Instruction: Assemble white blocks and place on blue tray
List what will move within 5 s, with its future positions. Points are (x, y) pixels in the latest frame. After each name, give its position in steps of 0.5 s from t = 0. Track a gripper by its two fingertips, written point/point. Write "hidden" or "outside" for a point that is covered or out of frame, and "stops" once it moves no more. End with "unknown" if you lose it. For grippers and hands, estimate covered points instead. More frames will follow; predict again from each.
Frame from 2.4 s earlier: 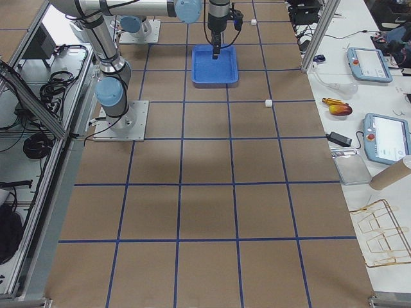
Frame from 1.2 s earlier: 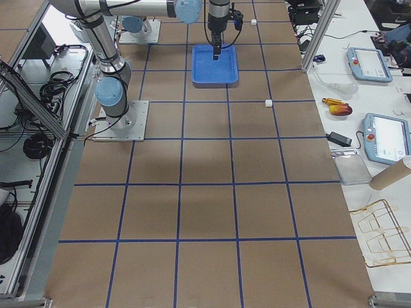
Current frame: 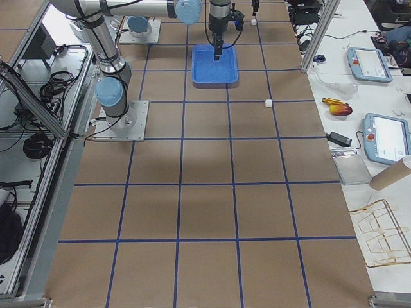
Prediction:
white block: (254, 22) hidden hidden hidden (254, 22) (254, 22) (251, 23) (245, 25) (233, 33) (224, 46) (216, 58)
left gripper: (254, 17)/(254, 13) (254, 21)/(254, 17) (254, 24)/(254, 20) (254, 24)/(253, 20) (254, 24)/(253, 21) (254, 24)/(253, 21) (251, 24)/(250, 22) (244, 26)/(244, 23) (232, 35)/(232, 32) (223, 48)/(223, 44) (215, 60)/(215, 57)
right gripper: (217, 60)/(217, 55) (232, 69)/(235, 66) (245, 79)/(251, 77) (257, 91)/(264, 89) (266, 99)/(273, 99) (264, 102)/(273, 102) stops

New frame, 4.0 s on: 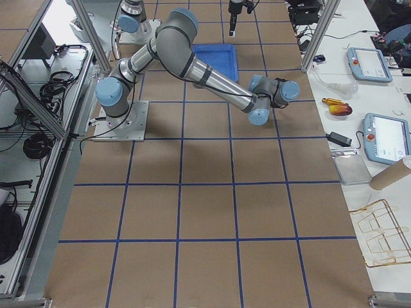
white block: (232, 34) (223, 47) (215, 59) (214, 62) (214, 62) (214, 62) hidden hidden hidden hidden hidden
left gripper: (231, 36)/(231, 33) (223, 48)/(223, 45) (214, 61)/(214, 58) (213, 64)/(213, 61) (213, 64)/(213, 60) (213, 64)/(213, 60) (214, 61)/(214, 58) (215, 58)/(215, 55) stops
right gripper: (265, 101)/(272, 104) (265, 101)/(271, 104) (266, 101)/(271, 104) (266, 101)/(271, 104) (266, 101)/(271, 103) (270, 98)/(275, 100) (270, 90)/(275, 92) (257, 82)/(262, 83) (226, 77)/(232, 78) (214, 75)/(220, 75) (213, 73)/(219, 73)

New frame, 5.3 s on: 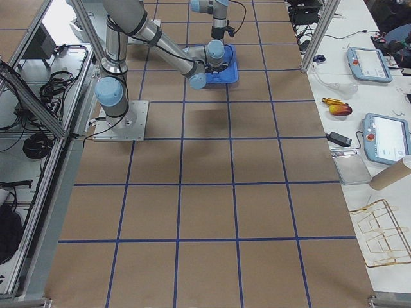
left gripper: (216, 57)/(216, 54) (216, 59)/(216, 56) (215, 61)/(215, 57) (215, 62)/(215, 59) (215, 63)/(215, 59) (215, 63)/(215, 59) (215, 61)/(215, 57) (218, 53)/(218, 48) (220, 44)/(220, 40) outside outside
right gripper: (212, 72)/(218, 72) (212, 70)/(218, 70) (212, 69)/(218, 69) (212, 67)/(218, 67) (211, 67)/(218, 67) (211, 67)/(218, 67) (213, 67)/(221, 67) (224, 69)/(231, 68) (235, 71)/(241, 69) (233, 67)/(237, 64) (230, 63)/(233, 59)

